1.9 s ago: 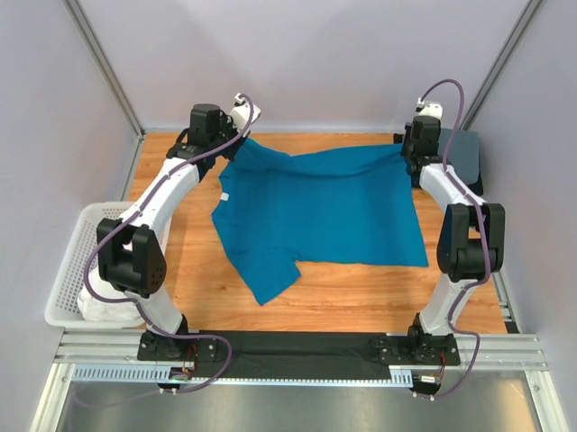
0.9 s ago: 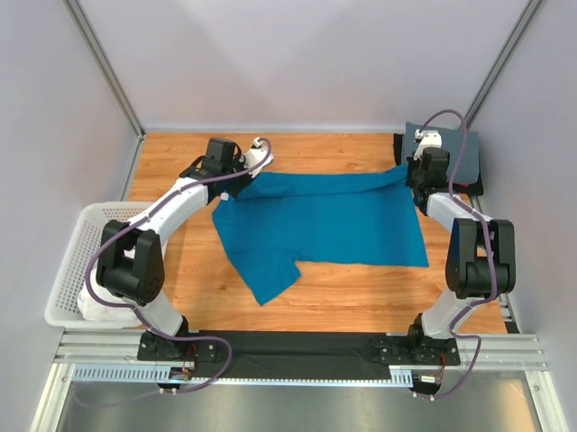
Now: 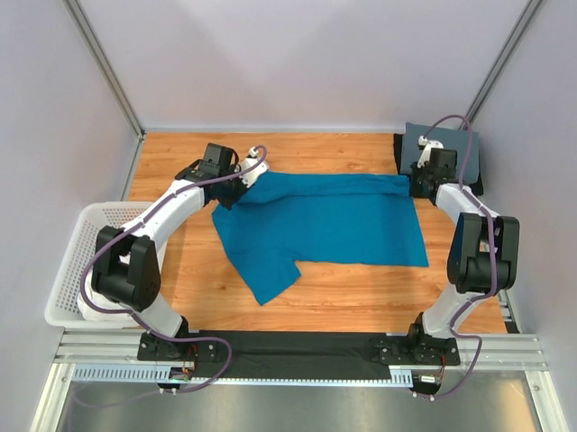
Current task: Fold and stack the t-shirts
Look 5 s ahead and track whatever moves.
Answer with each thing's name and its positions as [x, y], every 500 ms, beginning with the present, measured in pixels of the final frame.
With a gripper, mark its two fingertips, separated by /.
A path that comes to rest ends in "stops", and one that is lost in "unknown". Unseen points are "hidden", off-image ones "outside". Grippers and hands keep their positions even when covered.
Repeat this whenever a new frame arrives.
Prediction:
teal t-shirt: [312, 226] [312, 226] [312, 226] [312, 226] [306, 228] [296, 233] [292, 235] stops
robot's left gripper: [237, 198]/[239, 201] [218, 155]/[245, 164] [230, 192]/[249, 185] [230, 204]/[246, 196] [221, 214]/[235, 207] [209, 215]/[221, 210] [208, 211]/[220, 207] [230, 174]/[254, 176] [246, 193]/[267, 194] [249, 203]/[269, 201] [253, 206]/[269, 205]
robot's right gripper: [410, 190]/[413, 190] [399, 177]/[423, 180] [381, 175]/[397, 180] [378, 180]/[393, 186] [375, 185]/[390, 192] [372, 195]/[387, 201] [372, 201]/[388, 207] [386, 145]/[413, 157] [372, 161]/[397, 174] [365, 172]/[388, 183] [343, 178]/[365, 186]

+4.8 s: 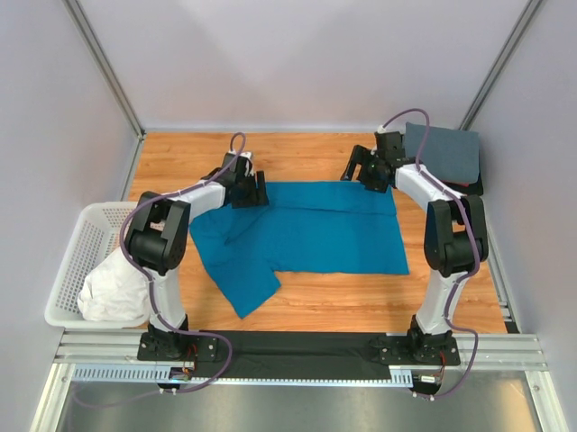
robot's left gripper: [251, 205]/[269, 203] [256, 207]/[270, 205] [273, 218]/[281, 218] [249, 212]/[270, 210] [211, 201]/[228, 191] [205, 208]/[216, 200] [204, 201]/[211, 196] [207, 198]/[207, 198] [201, 205]/[205, 202] [196, 202]/[217, 188] [216, 290]/[234, 274]
robot's right gripper: [344, 179]/[366, 187] [344, 178]/[366, 187] [344, 180]/[366, 189] [344, 183]/[366, 192] [344, 183]/[366, 192] [344, 183]/[366, 192] [343, 186]/[365, 195] [343, 185]/[365, 194] [343, 185]/[365, 194] [357, 190]/[383, 203] [381, 240]/[405, 260]

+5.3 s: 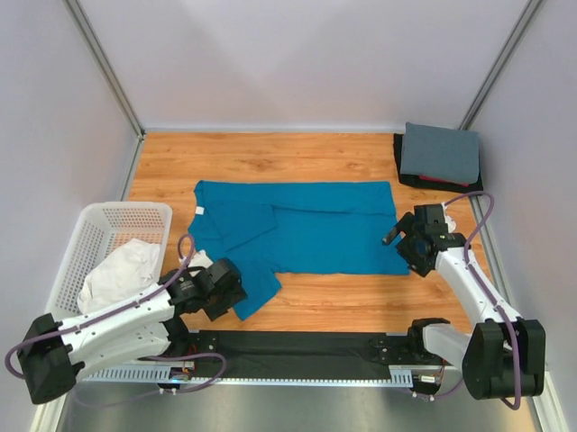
teal t-shirt: [290, 237] [290, 237] [290, 237] [290, 236] [290, 235] [291, 235] [291, 234] [294, 228] [298, 219] [300, 223] [301, 227]
robot's left gripper: [227, 309]/[245, 295] [238, 316]/[249, 307] [235, 318]/[246, 309] [243, 315]/[243, 315] [240, 307]/[240, 307] [237, 305]/[237, 305] [234, 299]/[234, 299] [232, 261]/[232, 261] [228, 215]/[228, 215] [225, 224]/[225, 224] [220, 232]/[220, 232]
robot's right gripper: [385, 244]/[408, 265] [384, 240]/[408, 261] [390, 241]/[412, 262] [390, 244]/[412, 265] [397, 256]/[416, 276] [402, 267]/[410, 276] [408, 269]/[408, 269] [409, 250]/[409, 250] [408, 243]/[408, 243] [407, 269]/[407, 269] [409, 274]/[409, 274]

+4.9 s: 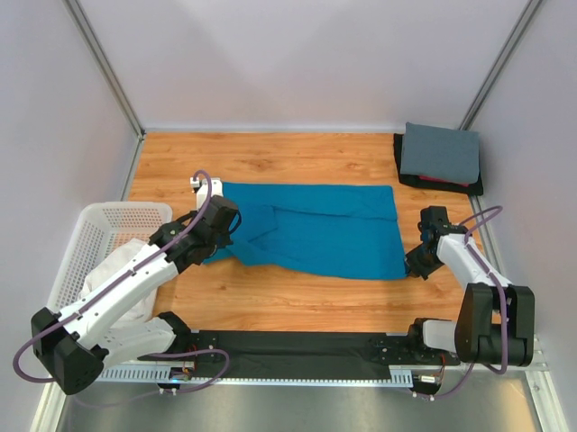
teal t-shirt: [301, 228] [300, 223] [299, 217] [298, 214] stops
robot's left gripper: [220, 232]/[220, 232] [225, 222]/[225, 222] [228, 198]/[228, 198] [228, 185]/[228, 185] [231, 187]/[231, 187] [218, 186]/[218, 186] [214, 187]/[214, 187] [214, 191]/[214, 191] [211, 194]/[211, 194] [211, 198]/[211, 198] [218, 189]/[218, 189]
robot's right gripper: [409, 274]/[409, 274] [410, 262]/[410, 262] [408, 245]/[408, 245] [408, 233]/[408, 233] [407, 225]/[407, 225] [407, 222]/[407, 222] [405, 218]/[405, 218] [403, 216]/[403, 216] [402, 216]/[402, 216] [399, 211]/[403, 215] [392, 190]/[410, 206]

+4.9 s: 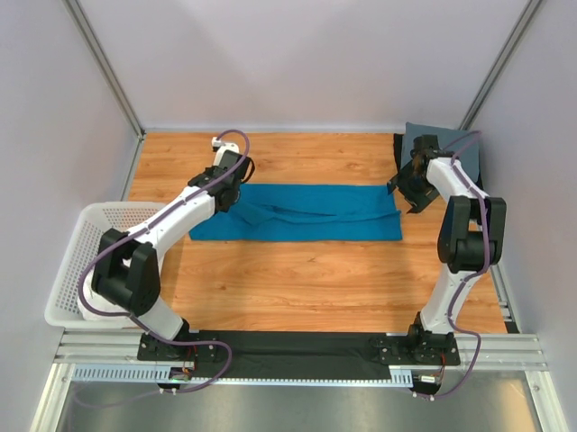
robot's left gripper: [217, 194]/[217, 194] [227, 175]/[227, 175] [228, 181]/[228, 181] [227, 179]/[227, 179] [218, 181]/[244, 179] [232, 216]/[256, 202] [251, 220]/[270, 203] [257, 212]/[272, 197] [265, 196]/[278, 183] [266, 182]/[282, 169] [274, 202]/[291, 186]
robot's right gripper: [392, 195]/[409, 211] [395, 188]/[413, 205] [394, 188]/[413, 205] [394, 190]/[412, 207] [390, 192]/[409, 208] [365, 198]/[388, 209] [368, 199]/[392, 211] [370, 201]/[394, 212] [372, 201]/[396, 212] [372, 201]/[396, 212] [373, 207]/[394, 222]

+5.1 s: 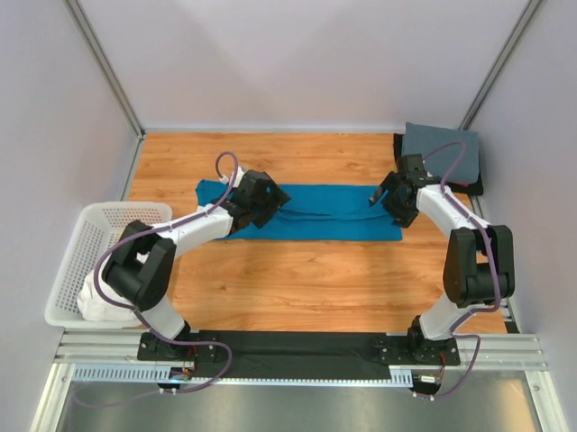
robot's left gripper: [272, 215]/[288, 197] [276, 217]/[290, 197] [286, 209]/[299, 190] [281, 206]/[293, 187] [274, 199]/[288, 181] [276, 188]/[295, 173] [301, 206]/[321, 194] [302, 210]/[321, 197] [306, 205]/[327, 196] [259, 172]/[278, 156] [242, 208]/[258, 189]
robot's right gripper: [372, 206]/[393, 222] [370, 206]/[390, 222] [370, 204]/[389, 221] [371, 198]/[389, 215] [369, 194]/[387, 210] [370, 190]/[387, 206] [370, 193]/[389, 205] [378, 197]/[397, 210] [381, 208]/[401, 220] [351, 188]/[378, 187] [348, 221]/[368, 203]

